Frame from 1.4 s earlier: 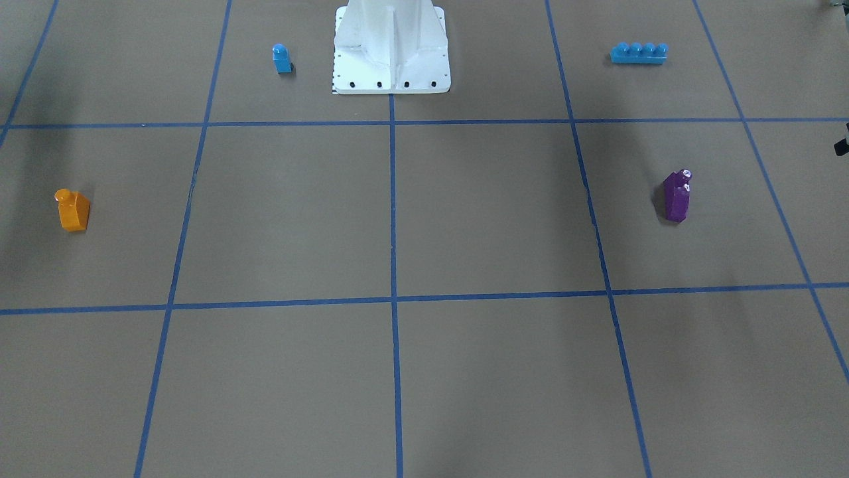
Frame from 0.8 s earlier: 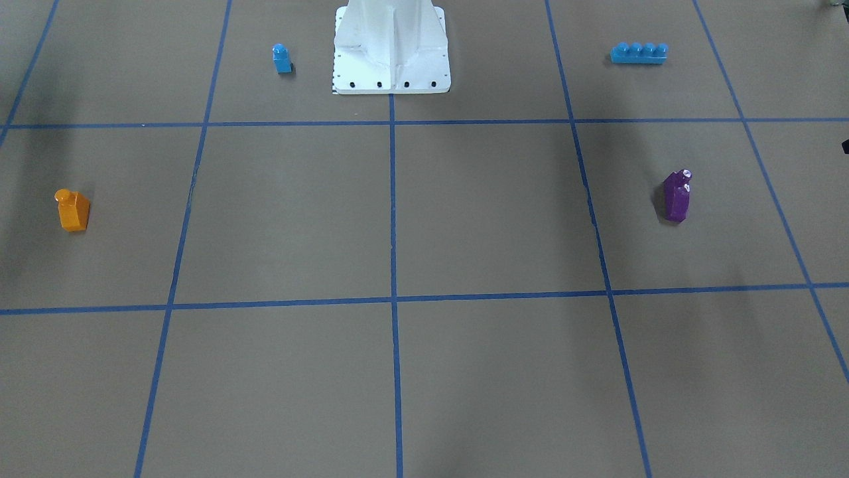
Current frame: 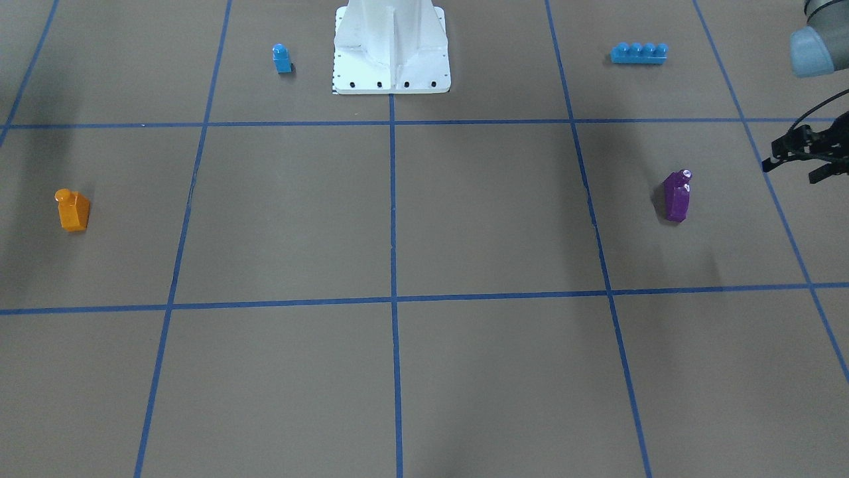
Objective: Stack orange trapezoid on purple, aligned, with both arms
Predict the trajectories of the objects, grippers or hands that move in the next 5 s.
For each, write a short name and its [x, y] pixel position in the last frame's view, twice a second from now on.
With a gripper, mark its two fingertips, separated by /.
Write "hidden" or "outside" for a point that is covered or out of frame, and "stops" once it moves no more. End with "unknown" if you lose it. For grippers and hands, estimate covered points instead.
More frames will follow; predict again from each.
purple trapezoid block: [677, 197] [677, 197] [677, 197] [664, 195] [641, 192] [614, 188] [495, 190] [395, 200] [390, 211] [385, 222] [388, 225]
robot's left gripper: [814, 179]/[770, 168] [747, 179]/[707, 171] [715, 183]/[675, 176] [705, 185]/[664, 178] [684, 185]/[668, 182] [622, 171]/[606, 169] [479, 166]/[463, 165] [402, 181]/[385, 181] [388, 193]/[372, 193] [392, 204]/[376, 204] [397, 210]/[380, 210]

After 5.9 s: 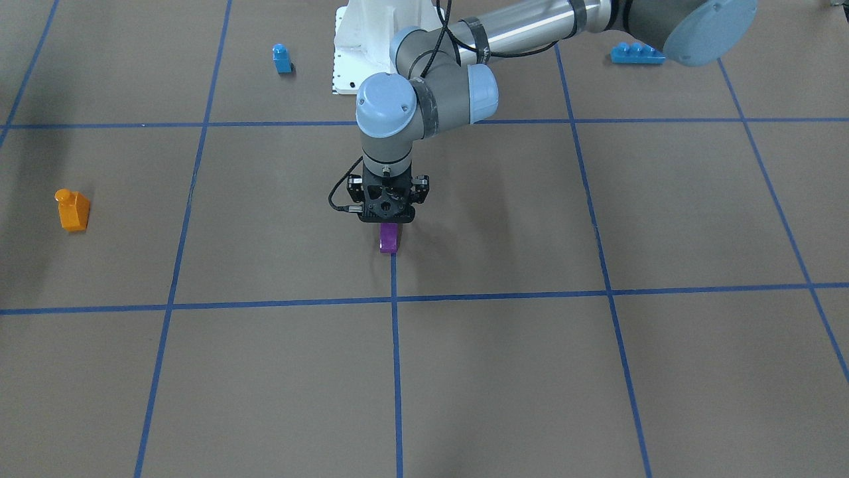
orange trapezoid block: [73, 210] [73, 210] [73, 210] [73, 210] [73, 210] [73, 209] [87, 207] [167, 199] [246, 191] [319, 185] [381, 182]
robot's left gripper: [406, 210]/[373, 210] [404, 193]/[356, 194] [421, 176]/[372, 176] [424, 174]/[375, 174] [425, 175]/[376, 175] [425, 175]/[375, 175] [425, 175]/[376, 175] [488, 161]/[442, 160] [560, 158]/[513, 154] [574, 159]/[527, 155] [575, 161]/[529, 158]
robot's right gripper: outside outside [39, 189]/outside [78, 190]/[30, 199] [85, 200]/[37, 209] [91, 210]/[50, 218] [80, 206]/[62, 210] [100, 196]/[82, 200] [218, 201]/[200, 203] [356, 179]/[338, 180] [392, 186]/[373, 186]

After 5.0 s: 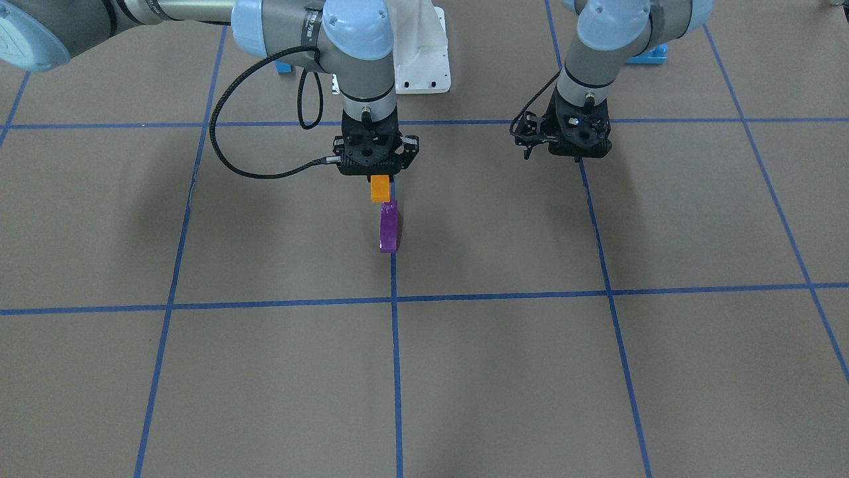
orange trapezoid block: [381, 182] [381, 192] [382, 195] [383, 198] [384, 201] stops
robot's right gripper: [392, 185]/[373, 185] [390, 195]/[372, 197] [391, 202]/[373, 203] [402, 207]/[384, 208] stops

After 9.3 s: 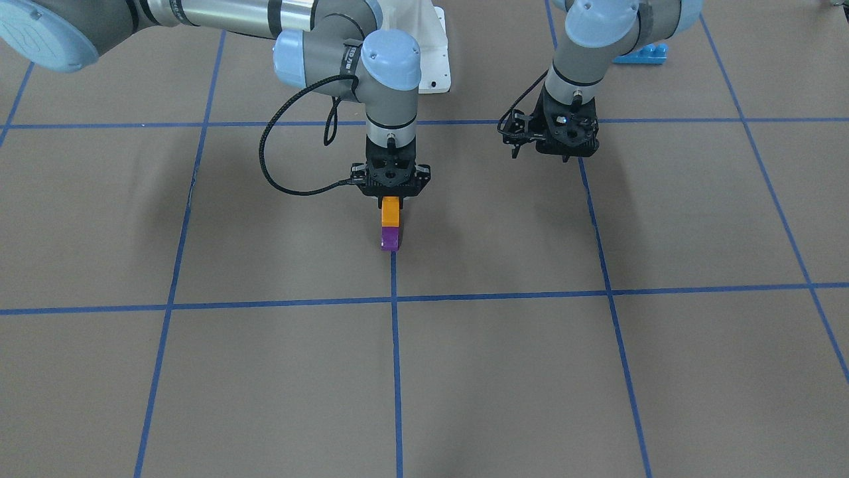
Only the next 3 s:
robot's left gripper: [563, 160]/[517, 156] [563, 160]/[516, 156] [561, 160]/[515, 156] [573, 165]/[526, 161] [649, 176]/[598, 169] [782, 182]/[727, 171] outside/[806, 159]
robot's right gripper: [401, 213]/[384, 213] [401, 213]/[383, 213] [418, 206]/[371, 207] [372, 198]/[322, 198] [209, 204]/[153, 209] [18, 200]/outside outside

